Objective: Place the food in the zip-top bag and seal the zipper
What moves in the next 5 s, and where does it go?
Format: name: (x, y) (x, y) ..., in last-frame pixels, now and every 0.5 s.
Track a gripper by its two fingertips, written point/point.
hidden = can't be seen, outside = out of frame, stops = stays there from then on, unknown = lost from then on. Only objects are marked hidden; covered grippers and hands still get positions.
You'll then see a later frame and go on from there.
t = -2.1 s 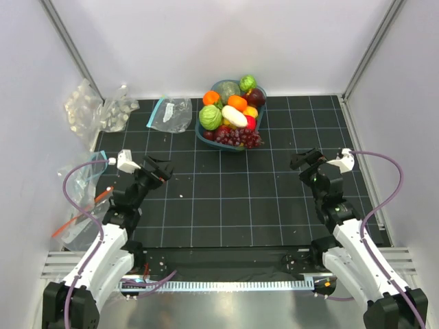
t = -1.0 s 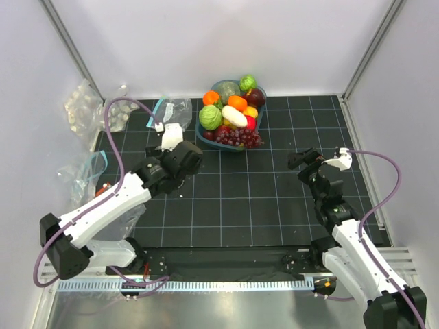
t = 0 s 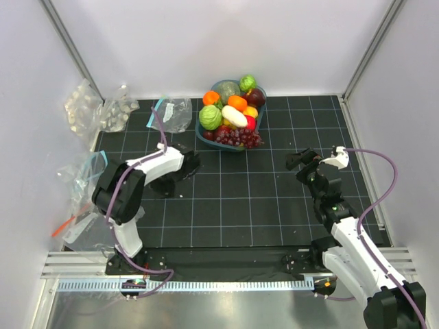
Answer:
clear zip-top bag with orange zipper: (99, 224) (113, 212) (128, 201) (161, 197) (204, 198) (232, 198) (232, 199) (234, 201) (239, 202) (243, 205) (241, 209)
robot's left gripper: (133, 191)/(154, 197) (120, 199)/(138, 206) (131, 193)/(131, 193) (187, 172)/(187, 172) (209, 160)/(210, 159) (181, 171)/(199, 168) (195, 183)/(212, 182) (203, 182)/(218, 182) (201, 187)/(213, 186) (212, 192)/(212, 192) (203, 187)/(203, 187)
robot's right gripper: (288, 155)/(304, 167) (288, 154)/(305, 166) (288, 154)/(305, 166) (288, 154)/(304, 166) (287, 155)/(303, 167) (272, 159)/(288, 166) (255, 170)/(271, 176) (255, 170)/(273, 176) (257, 167)/(275, 174) (254, 169)/(272, 174) (247, 174)/(265, 177)

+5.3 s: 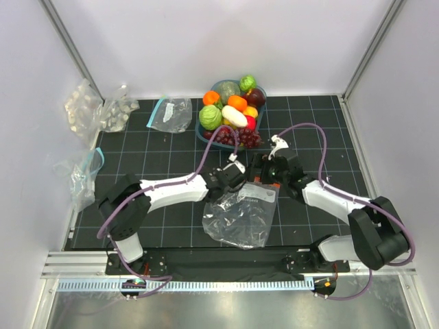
clear zip-top bag with orange zipper: (241, 211) (241, 211) (241, 211) (246, 215) (246, 214) (245, 212) (244, 212) (235, 208) (213, 199) (208, 200) (210, 203)
robot's left gripper: (211, 192)/(211, 192) (211, 187)/(211, 187) (215, 185)/(215, 185) (213, 183)/(216, 186) (228, 194)/(243, 214) (268, 222)/(281, 246) (258, 217)/(273, 237) (261, 229)/(261, 229) (222, 224)/(222, 224) (221, 225)/(221, 225) (226, 229)/(226, 229)
robot's right gripper: (243, 173)/(261, 174) (245, 171)/(263, 171) (242, 172)/(258, 170) (242, 173)/(259, 172) (257, 162)/(277, 164) (286, 157)/(307, 169) (297, 159)/(316, 173) (297, 159)/(317, 173) (269, 164)/(289, 171) (240, 175)/(254, 177) (232, 182)/(243, 185)

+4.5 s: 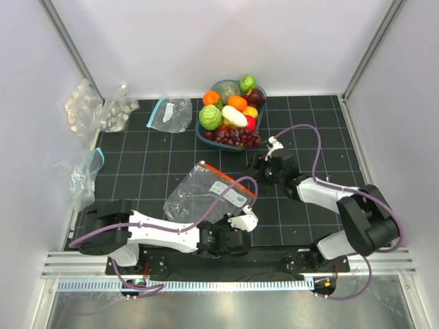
clear zip-top bag with orange zipper: (208, 200) (210, 203) (209, 202) (208, 201) (216, 195) (219, 195) (219, 196) (217, 196) (215, 196) (208, 197) (204, 202)
robot's left gripper: (221, 225)/(221, 225) (226, 229)/(226, 229) (225, 229)/(225, 229) (223, 227)/(223, 227) (215, 212)/(229, 225) (205, 170)/(231, 175) (200, 177)/(224, 177) (202, 186)/(224, 182) (212, 189)/(228, 185) (206, 185)/(227, 181) (197, 176)/(219, 171)
robot's right gripper: (240, 175)/(253, 177) (232, 182)/(243, 185) (231, 183)/(237, 185) (231, 187)/(232, 187) (244, 174)/(244, 174) (247, 171)/(247, 171) (243, 176)/(252, 176) (238, 181)/(252, 182) (236, 182)/(238, 183) (230, 179)/(230, 178) (226, 182)/(226, 182)

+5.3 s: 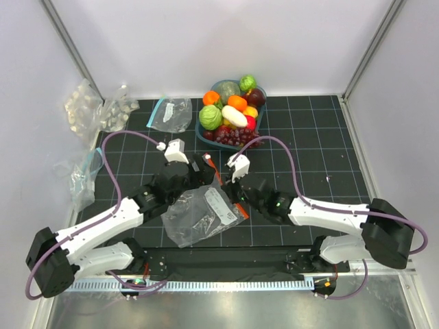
clear zip-top bag with orange zipper: (202, 204) (197, 213) (199, 213) (197, 212) (193, 210) (191, 208) (192, 205) (193, 204) (197, 199) (207, 193) (213, 187)
robot's left gripper: (196, 173)/(214, 169) (199, 174)/(212, 171) (204, 176)/(212, 175) (211, 178)/(211, 178) (213, 180)/(213, 180) (215, 179)/(215, 179) (217, 178)/(217, 178) (218, 178)/(218, 178) (214, 174)/(214, 174) (218, 177)/(227, 178) (219, 181)/(228, 182)
robot's right gripper: (222, 186)/(223, 186) (218, 194)/(218, 194) (221, 191)/(221, 191) (220, 192)/(220, 192) (218, 190)/(227, 184) (221, 189)/(229, 184) (217, 192)/(225, 187) (217, 190)/(225, 185) (225, 184)/(225, 184) (228, 182)/(228, 182) (233, 180)/(233, 180)

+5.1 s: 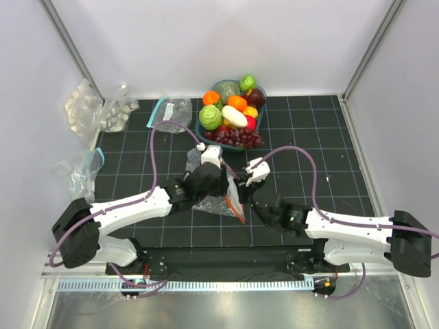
clear zip-top bag with orange zipper: (215, 185) (215, 182) (205, 182) (212, 174) (213, 170) (212, 169) (209, 171) (203, 172) (191, 174) (195, 177) (198, 178)
robot's left gripper: (220, 182)/(228, 183) (225, 184)/(225, 184) (220, 181)/(220, 181) (213, 178)/(213, 178) (198, 174)/(199, 174) (187, 169)/(193, 170) (194, 171)/(194, 171) (189, 169)/(189, 169) (195, 174)/(195, 174) (203, 176)/(203, 176) (207, 178)/(207, 178)
robot's right gripper: (235, 179)/(235, 178) (242, 176)/(242, 176) (234, 179)/(244, 176) (236, 176)/(238, 176) (235, 177)/(238, 177) (235, 178)/(235, 178) (227, 177)/(229, 177) (222, 179)/(235, 176) (227, 180)/(235, 177) (218, 186)/(228, 181) (222, 184)/(225, 183)

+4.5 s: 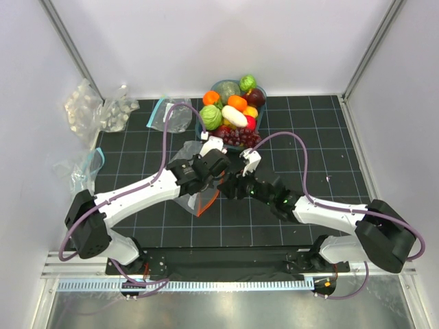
clear zip-top bag with orange zipper: (195, 177) (199, 178) (202, 179) (204, 177) (202, 175) (198, 172) (194, 168) (188, 165) (183, 161) stops
robot's left gripper: (204, 177)/(204, 177) (208, 179)/(208, 179) (208, 179)/(213, 181) (211, 185)/(219, 188) (214, 185)/(214, 185) (194, 177)/(194, 177) (194, 175)/(194, 175) (191, 173)/(191, 173) (188, 171)/(188, 171) stops
robot's right gripper: (218, 186)/(228, 181) (223, 184)/(225, 183) (226, 181)/(226, 181) (230, 177)/(230, 177) (230, 178)/(230, 178) (225, 183)/(234, 182) (230, 170)/(244, 168) (252, 157)/(267, 160) (252, 143)/(272, 150) (246, 137)/(264, 143) (238, 136)/(255, 140)

